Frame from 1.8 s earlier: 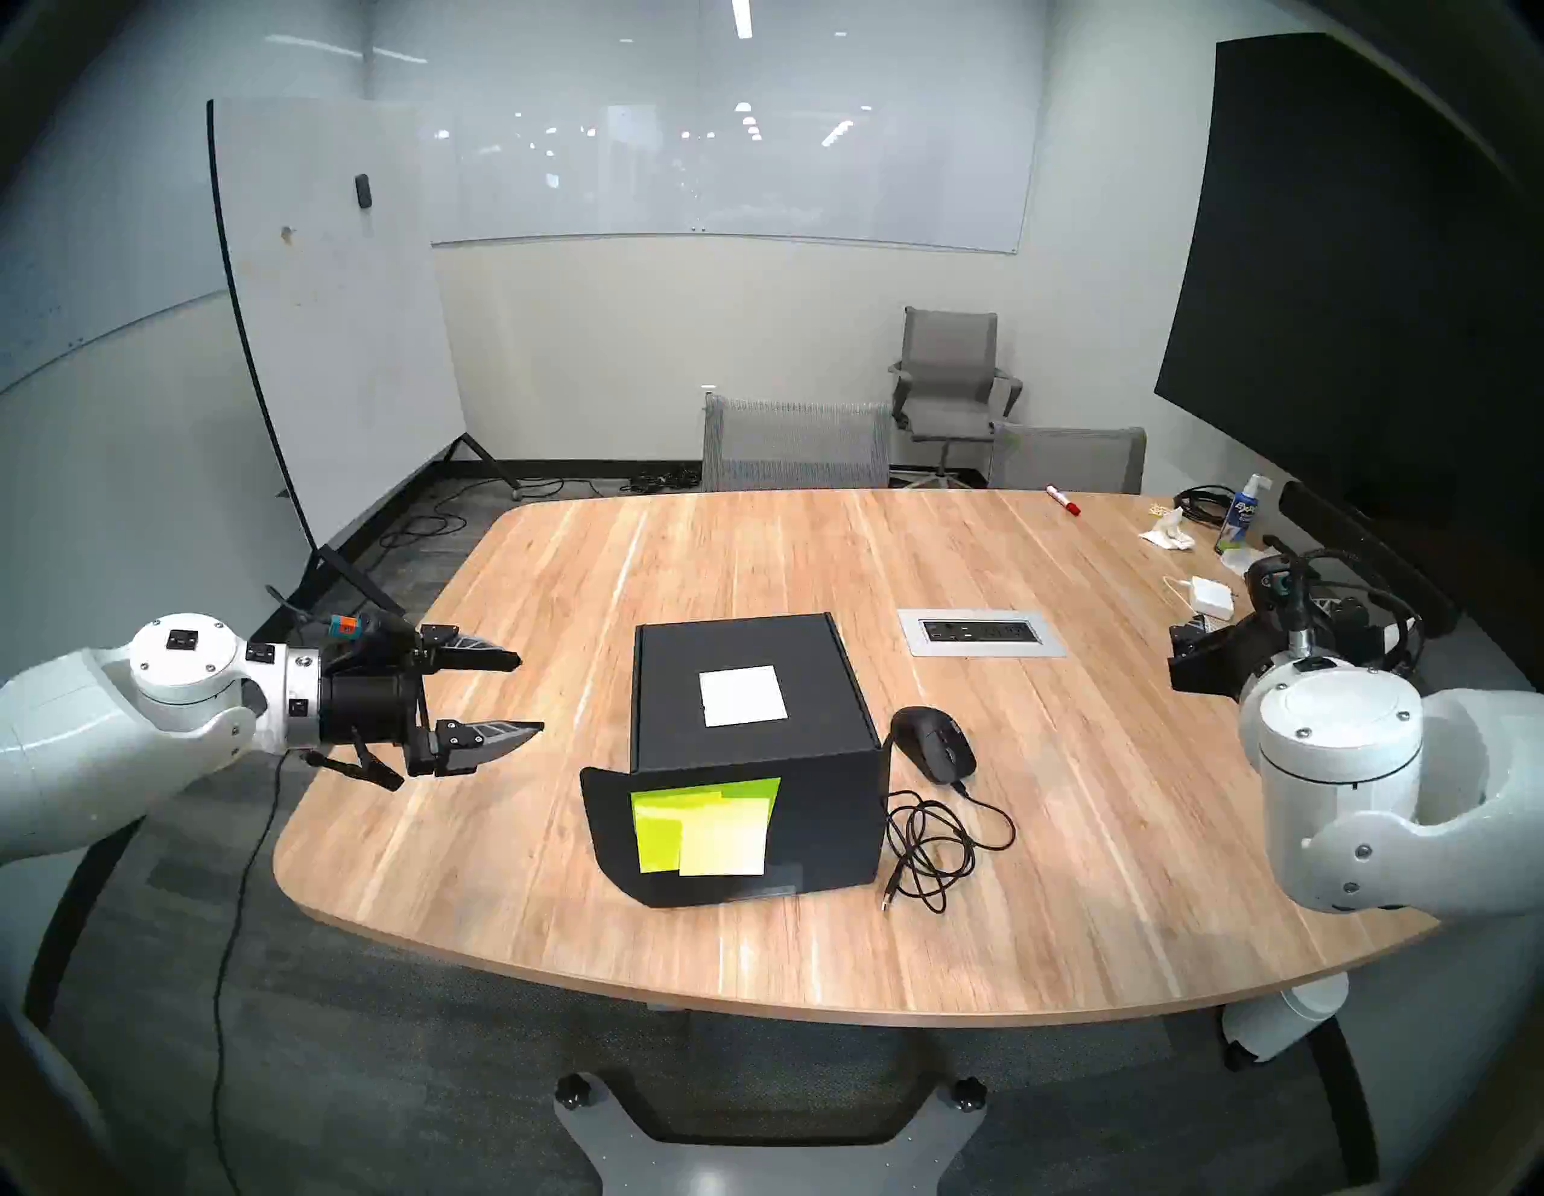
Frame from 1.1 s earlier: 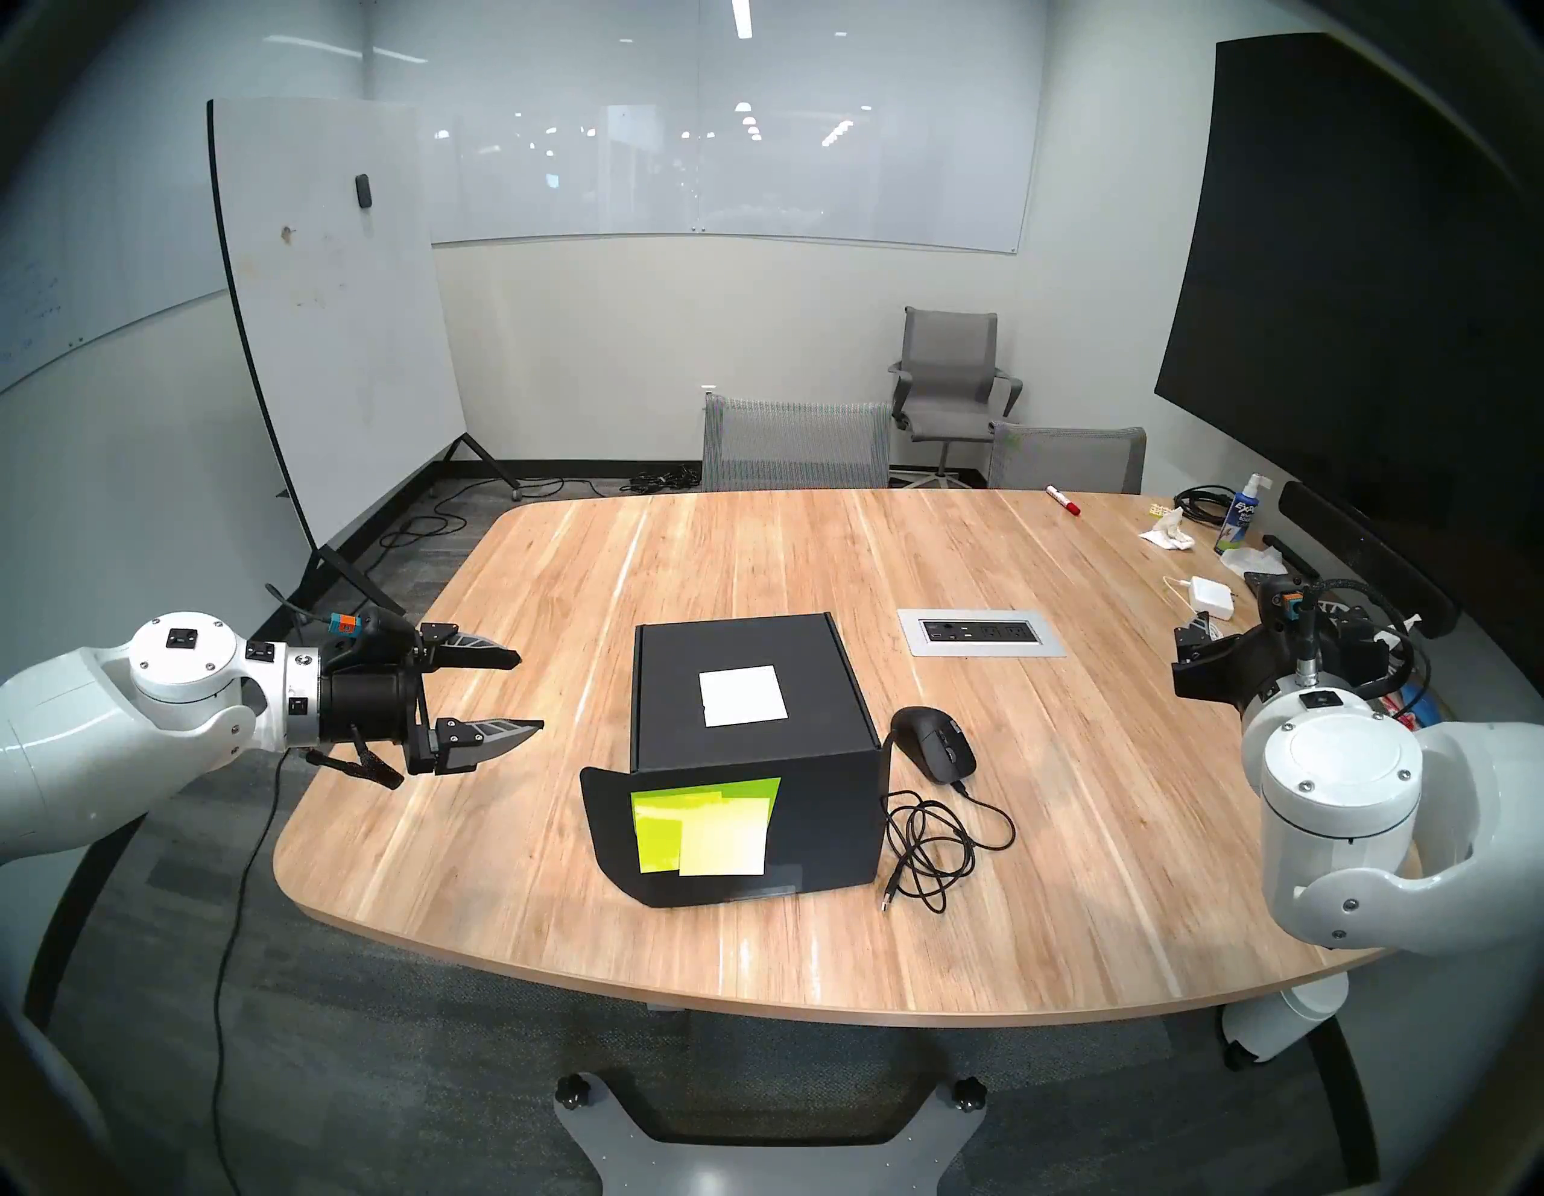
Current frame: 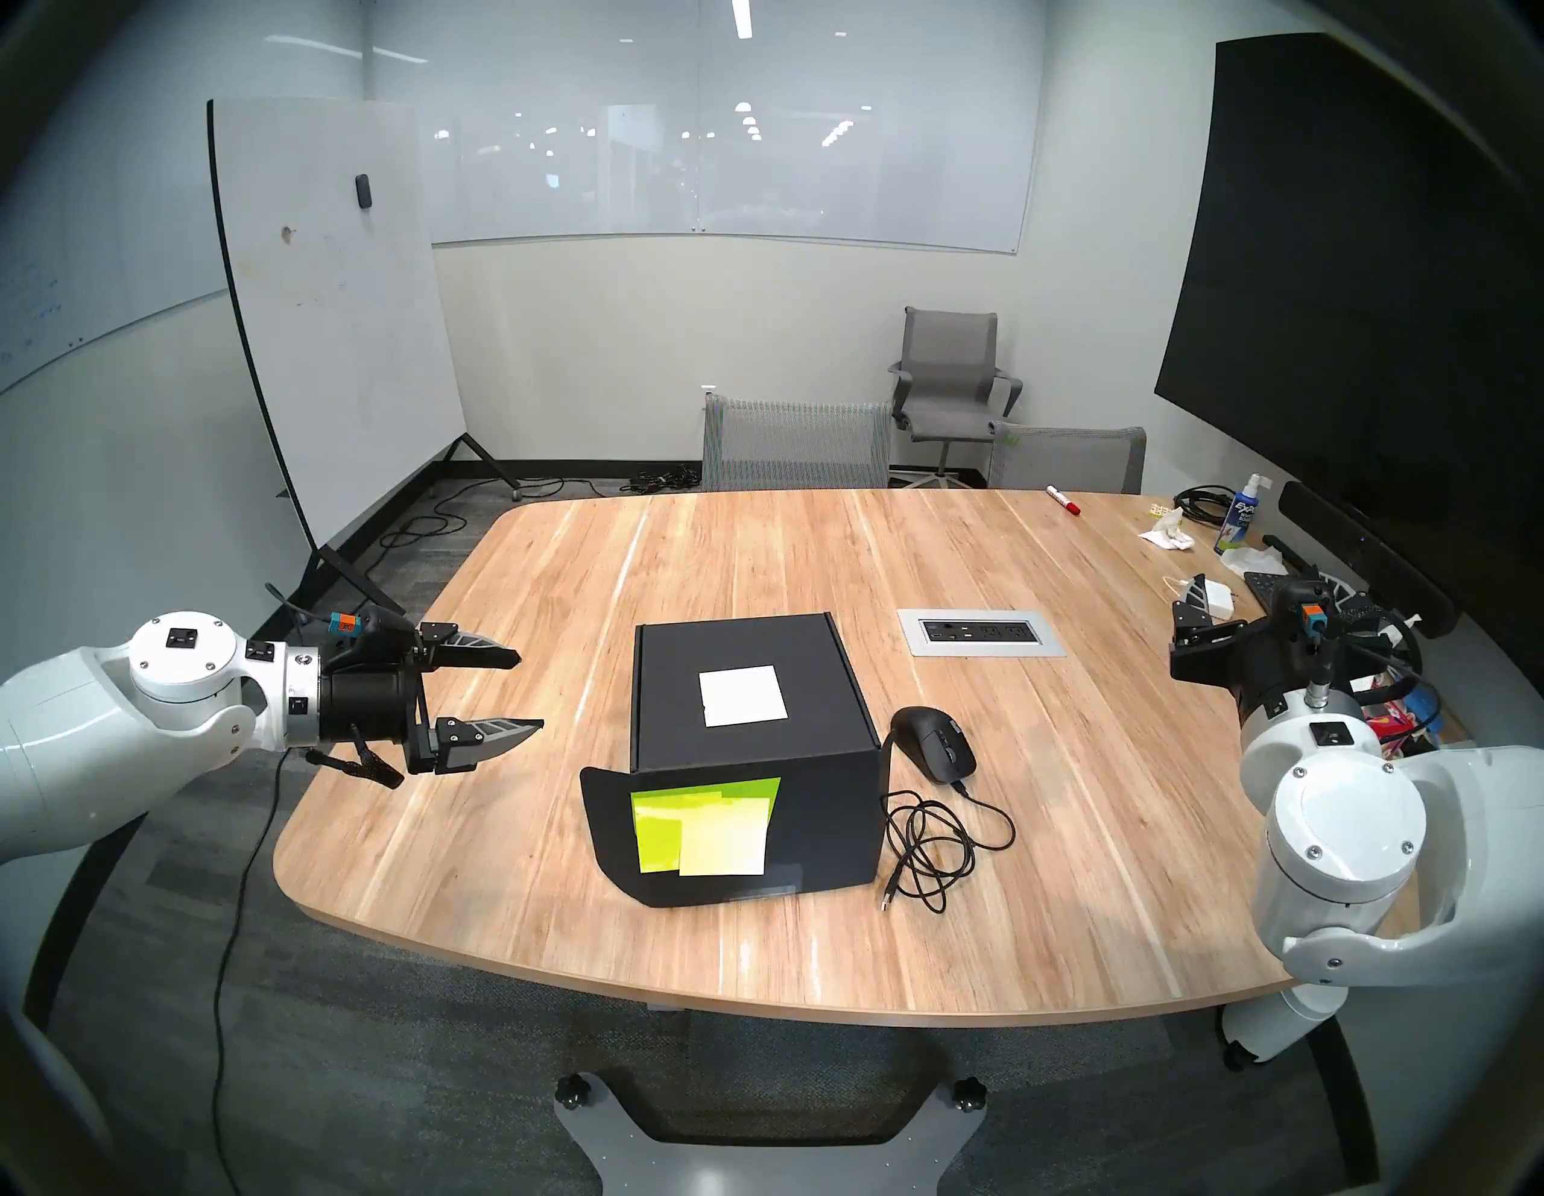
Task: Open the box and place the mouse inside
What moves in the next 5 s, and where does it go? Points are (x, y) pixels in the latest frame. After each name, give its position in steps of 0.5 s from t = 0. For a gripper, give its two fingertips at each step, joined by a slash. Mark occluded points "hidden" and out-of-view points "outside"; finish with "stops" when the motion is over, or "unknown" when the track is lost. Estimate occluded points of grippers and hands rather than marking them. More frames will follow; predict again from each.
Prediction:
robot's right gripper: (1306, 575)/(1204, 580) (1311, 543)/(1207, 539) (1312, 520)/(1210, 505) (1257, 471)/(1157, 462) (1199, 423)/(1103, 427) (1161, 472)/(1079, 492) (1172, 585)/(1096, 602) (1168, 682)/(1096, 696) (1167, 733)/(1096, 744) (1171, 765)/(1101, 773) (1196, 818)/(1126, 827)

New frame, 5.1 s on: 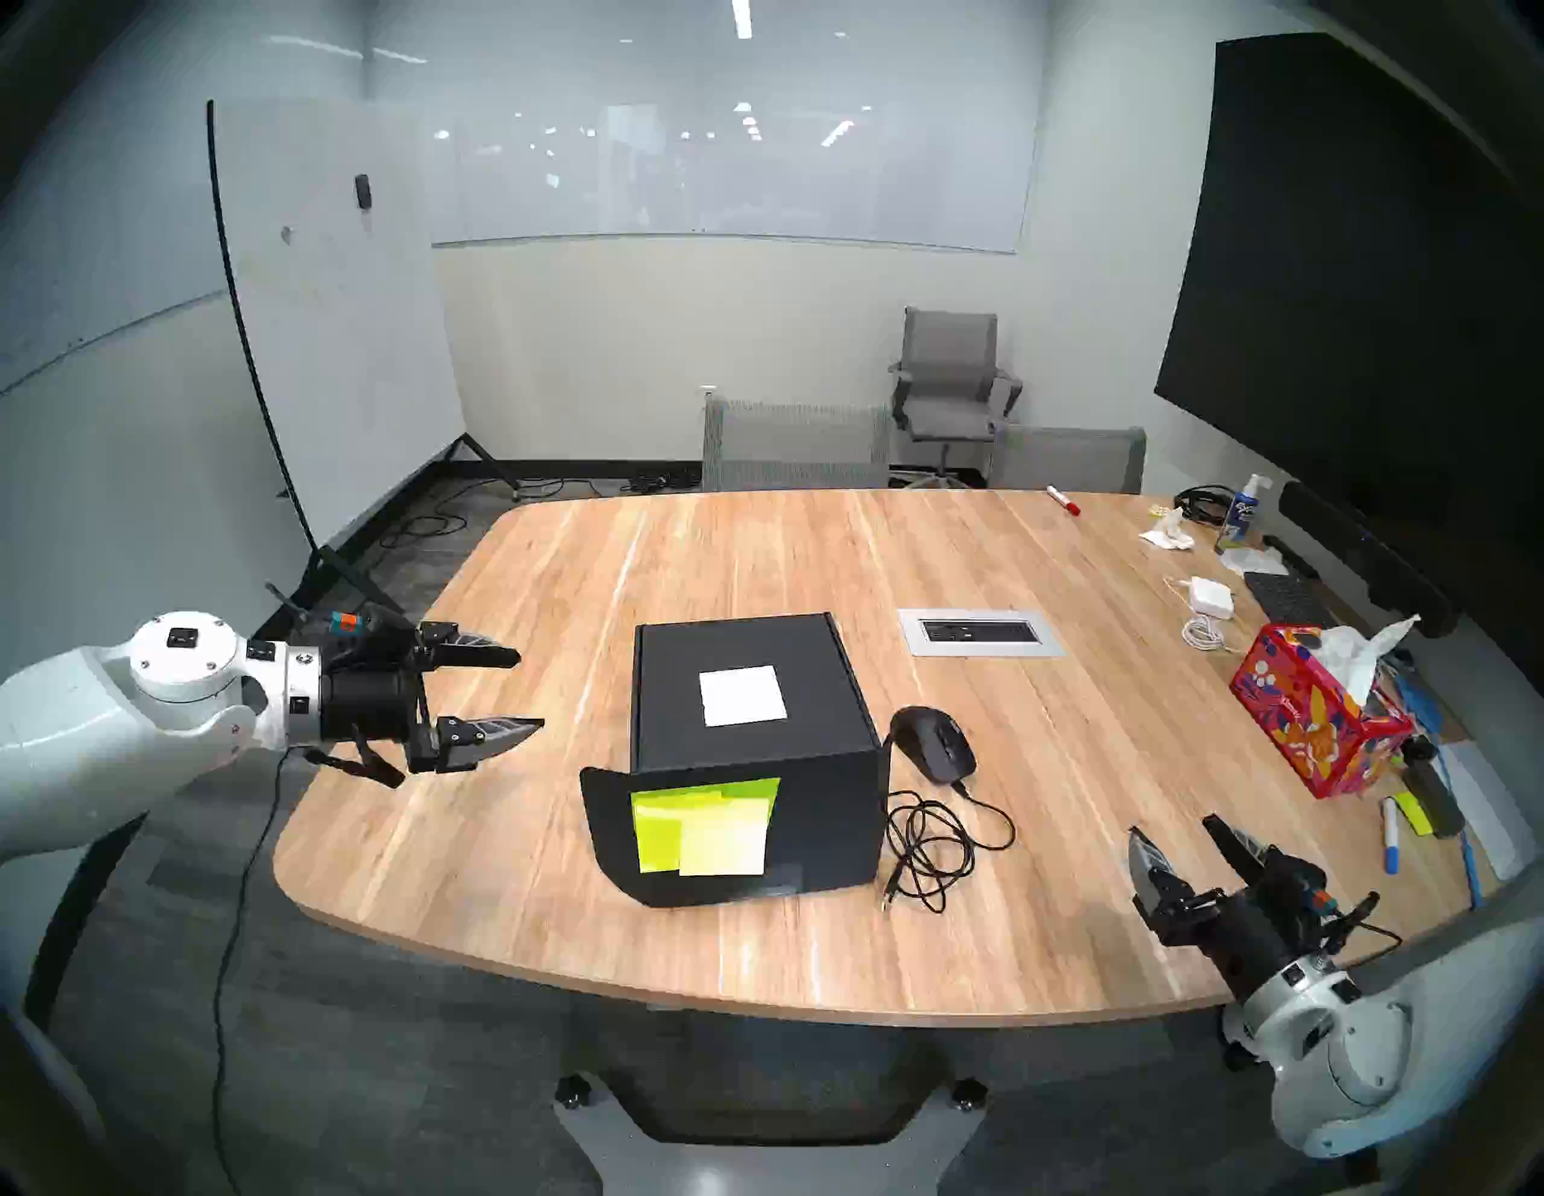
robot's right gripper: (1200, 821)/(1131, 830) (1220, 809)/(1151, 819) (1217, 799)/(1149, 811) (1192, 798)/(1128, 816) (1170, 797)/(1108, 818) (1147, 815)/(1089, 843) (1132, 835)/(1078, 869) (1128, 849)/(1078, 889) (1132, 856)/(1088, 903) (1129, 872)/(1094, 930) (1138, 865)/(1114, 931)

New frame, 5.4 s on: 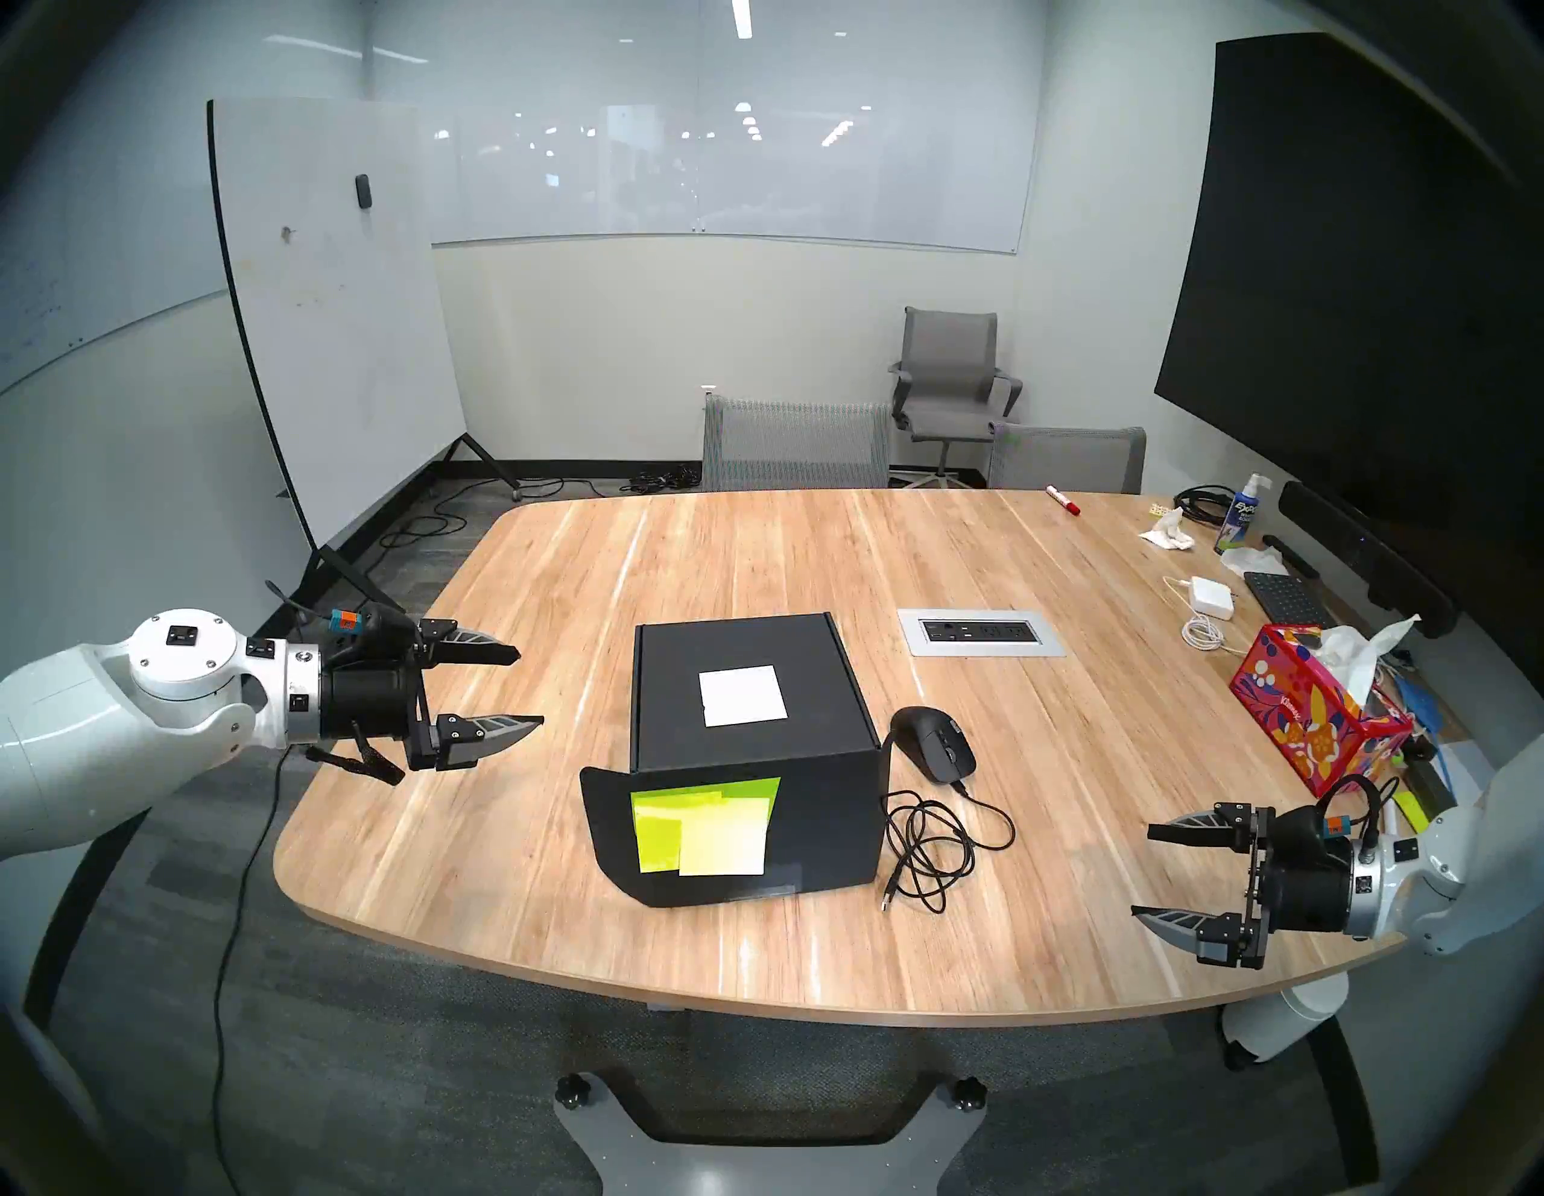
robot's right gripper: (1145, 839)/(1130, 910) (1146, 831)/(1142, 907) (1136, 814)/(1139, 892) (1130, 782)/(1131, 854) (1124, 773)/(1125, 838) (1120, 782)/(1127, 837) (1123, 774)/(1141, 812) (1129, 754)/(1160, 761) (1113, 720)/(1146, 692) (1091, 703)/(1120, 657) (1065, 704)/(1088, 656)

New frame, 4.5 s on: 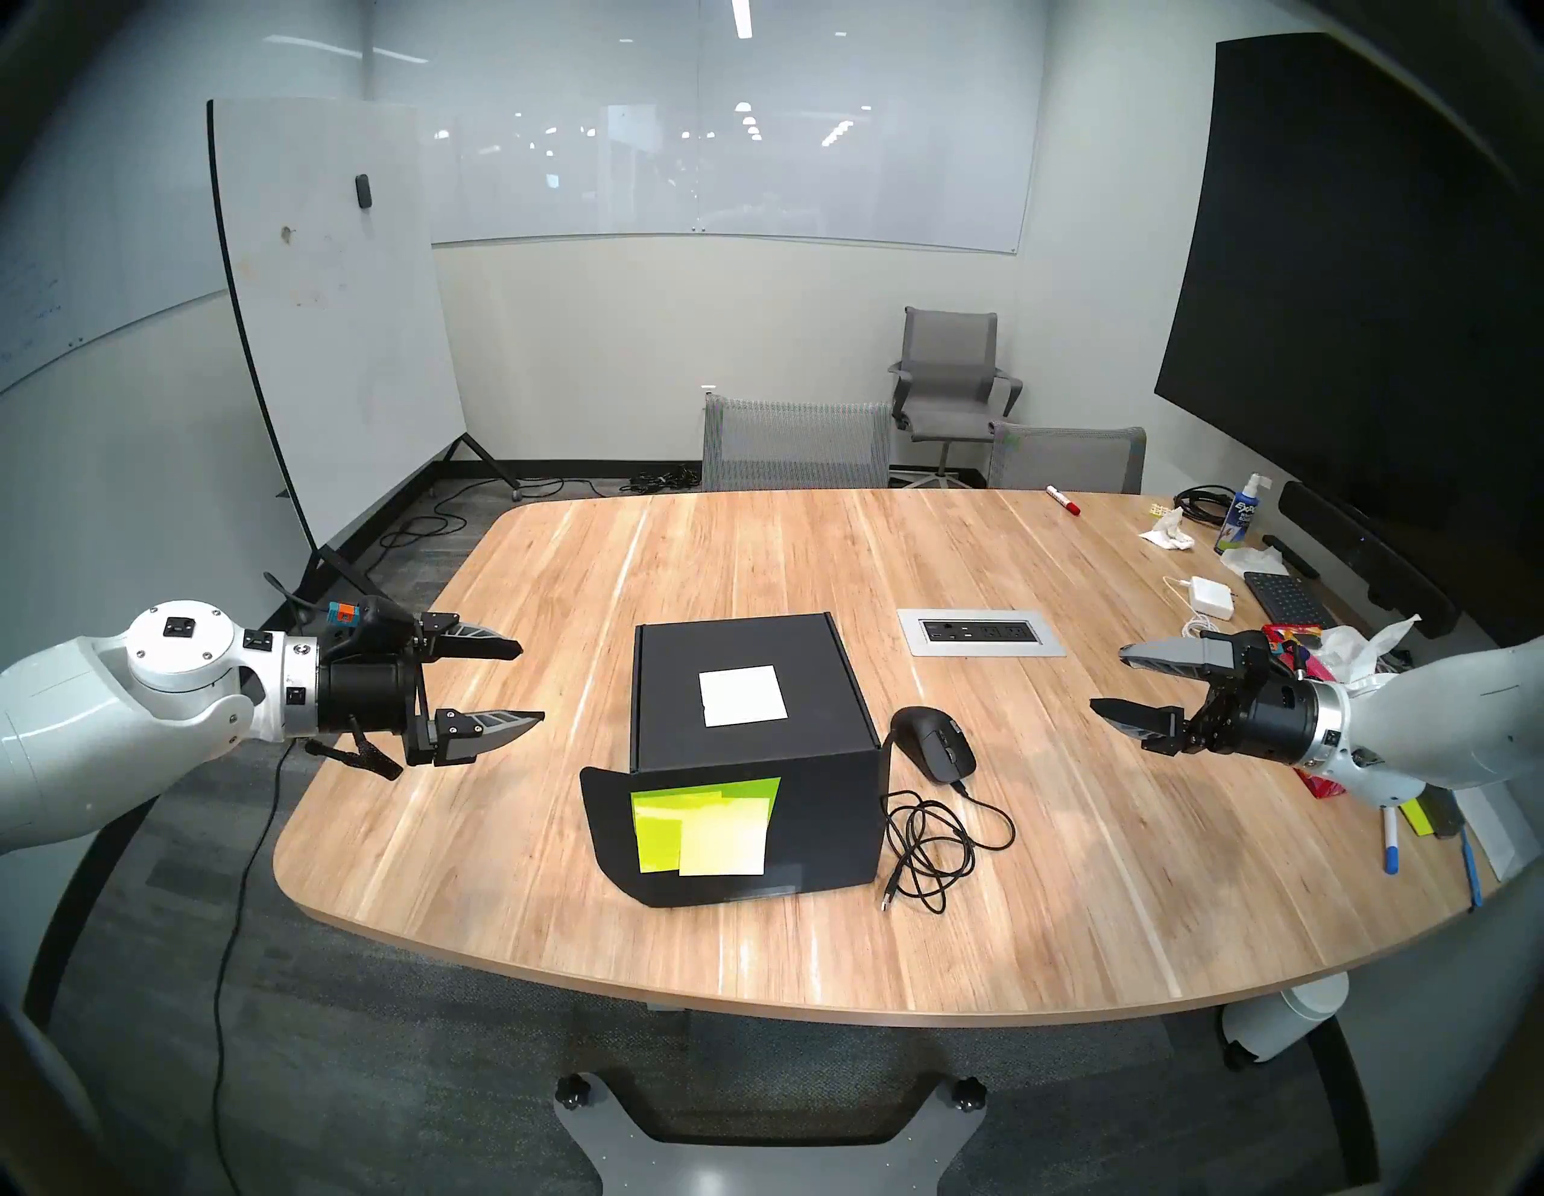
robot's right gripper: (1091, 703)/(1120, 657) (1065, 704)/(1088, 656) (1054, 716)/(1073, 668) (1040, 749)/(1048, 702) (1012, 777)/(1011, 735) (1006, 808)/(1002, 772) (1022, 811)/(1012, 775) (1025, 799)/(1018, 762) stops

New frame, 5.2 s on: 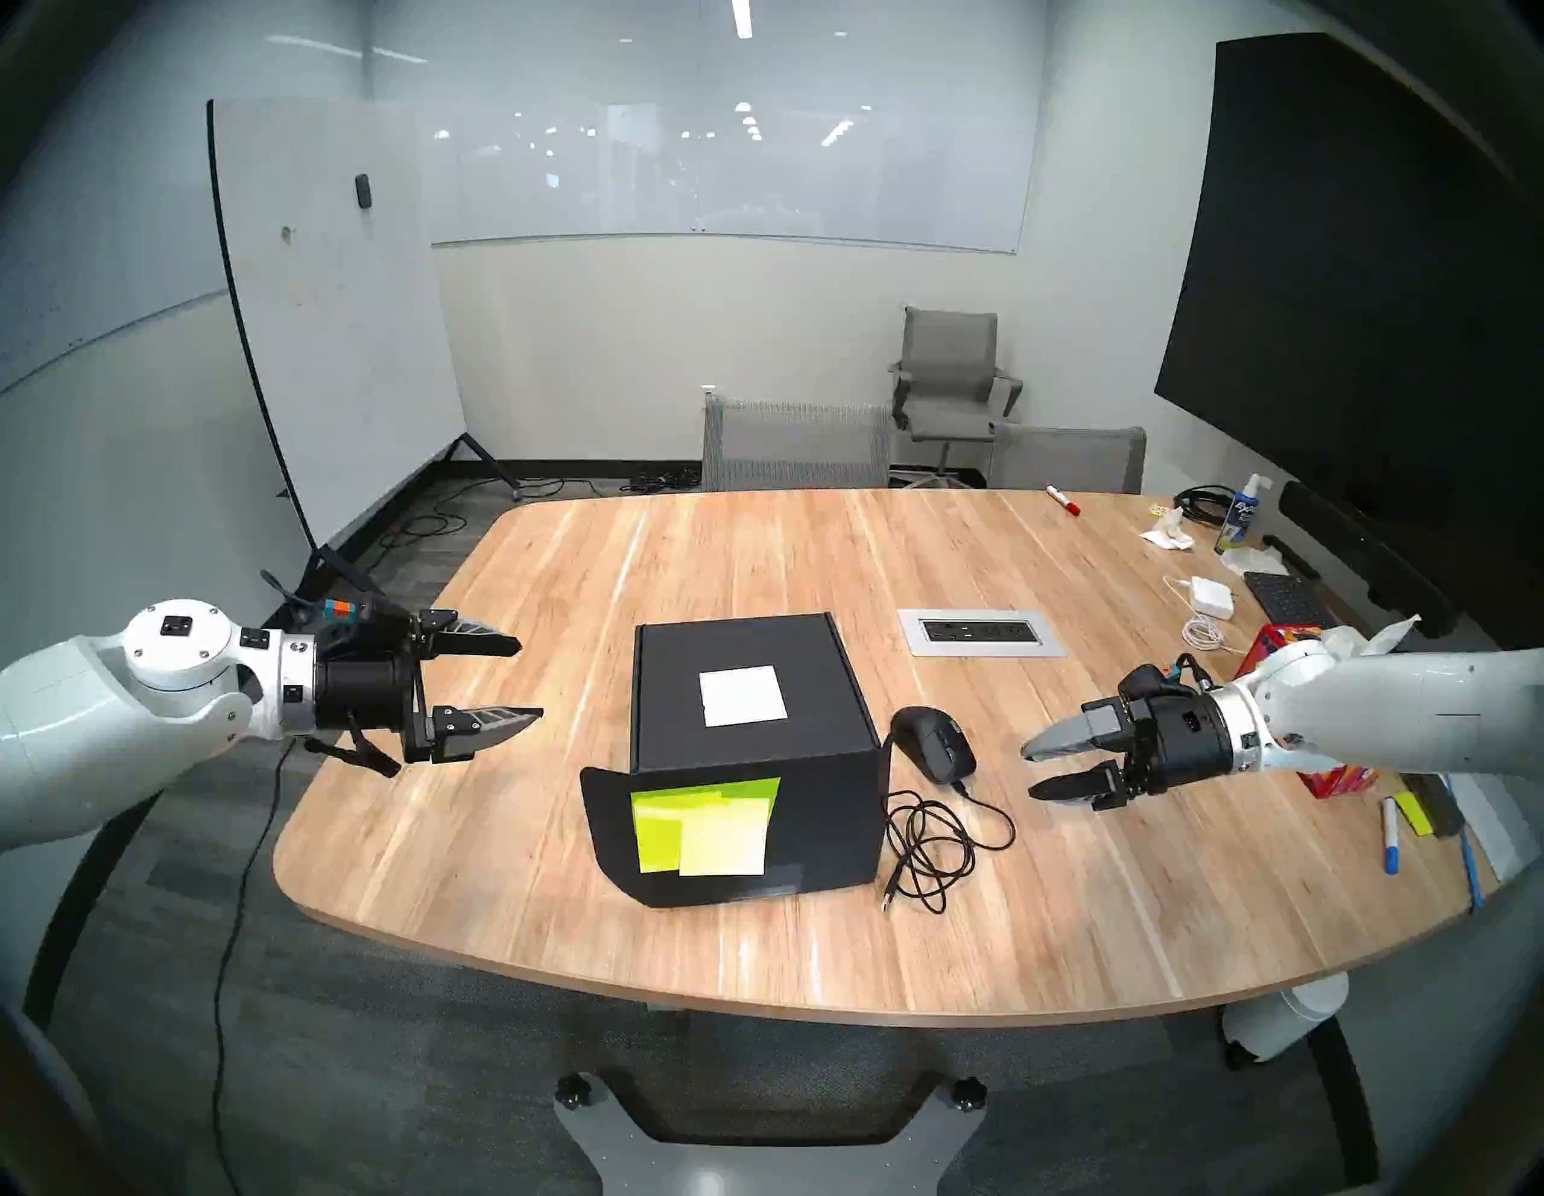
robot's left gripper: (521, 645)/(541, 707) (516, 683)/(528, 741) (520, 706)/(526, 763) (537, 710)/(542, 770) (536, 715)/(546, 773) (546, 728)/(553, 786) (550, 752)/(555, 815) (559, 763)/(566, 828) (573, 765)/(581, 831) (586, 768)/(595, 835) (593, 774)/(602, 841)

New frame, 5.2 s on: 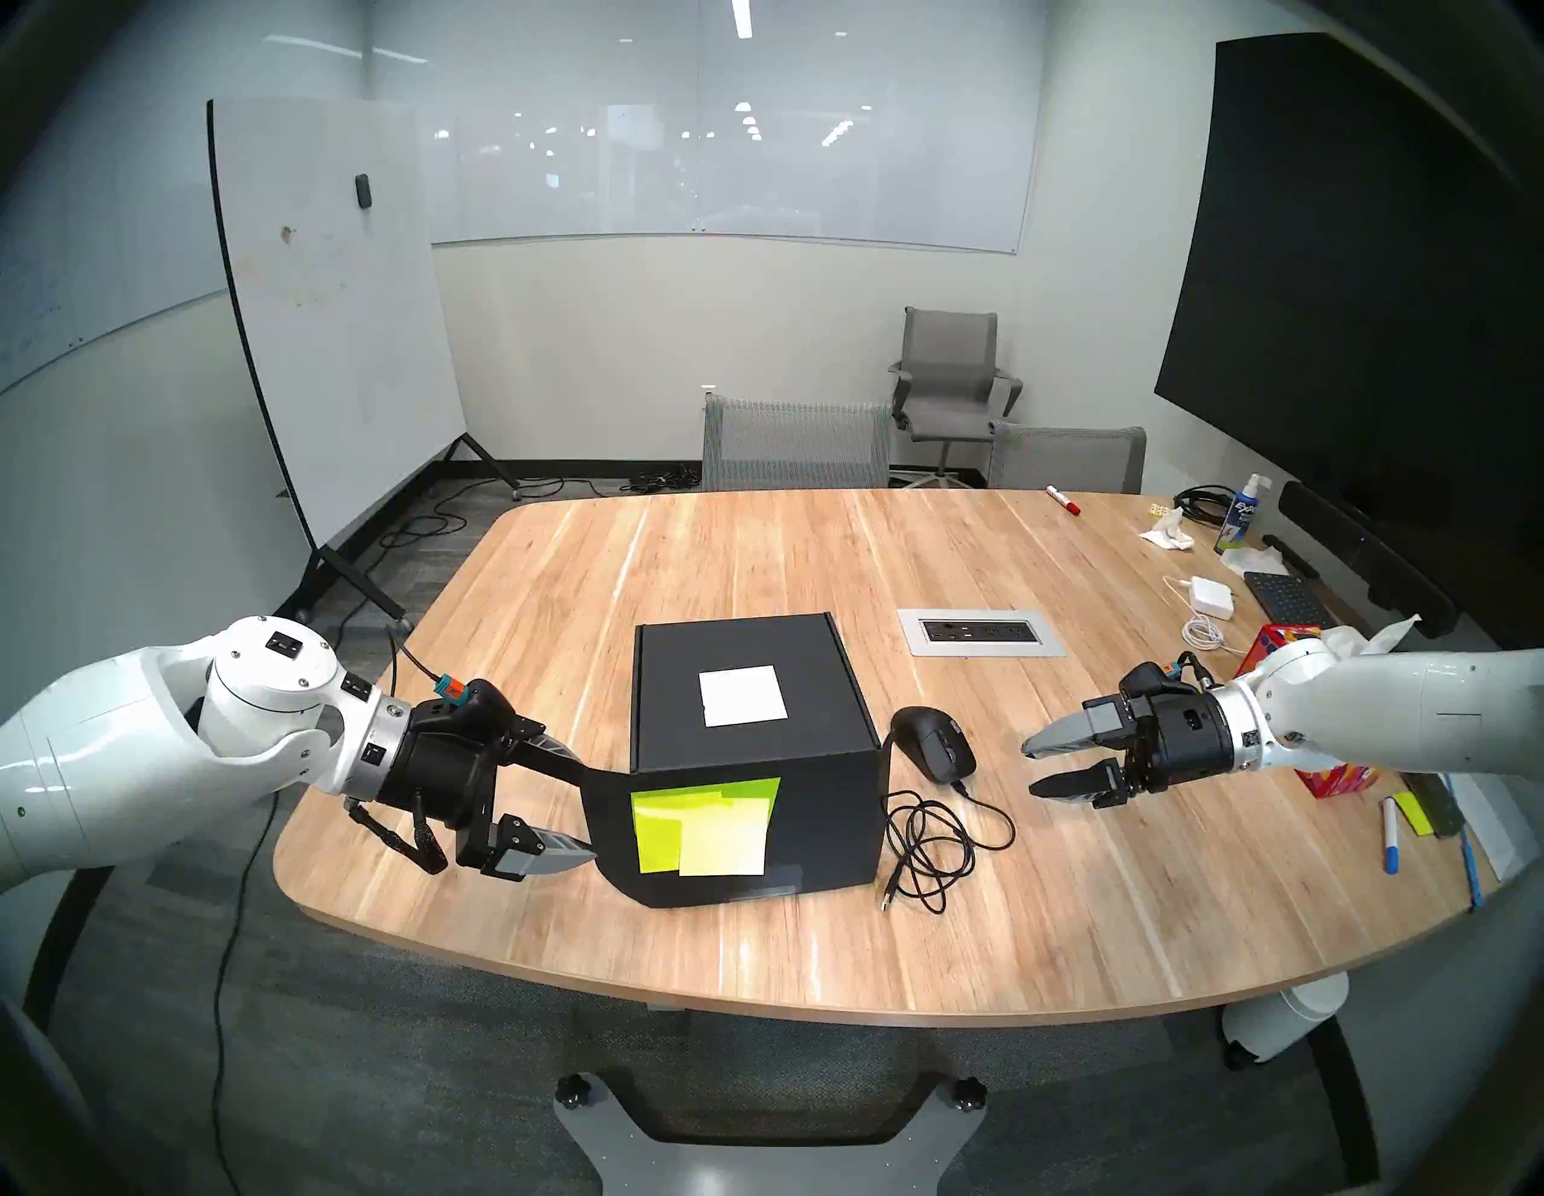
black cardboard box with sticky notes: (745, 762) (745, 764) (743, 769) (741, 767) (739, 764) (738, 762) (736, 757) (740, 747) (748, 720) (753, 690) (753, 680)
robot's left gripper: (595, 779)/(603, 847) (592, 787)/(597, 856) (591, 806)/(593, 839) (591, 818)/(592, 832) (591, 819)/(591, 822) (584, 805)/(584, 807) (578, 773)/(578, 776) (578, 725)/(578, 727) (586, 649)/(586, 650) (589, 581)/(590, 582) (593, 558)/(593, 558)

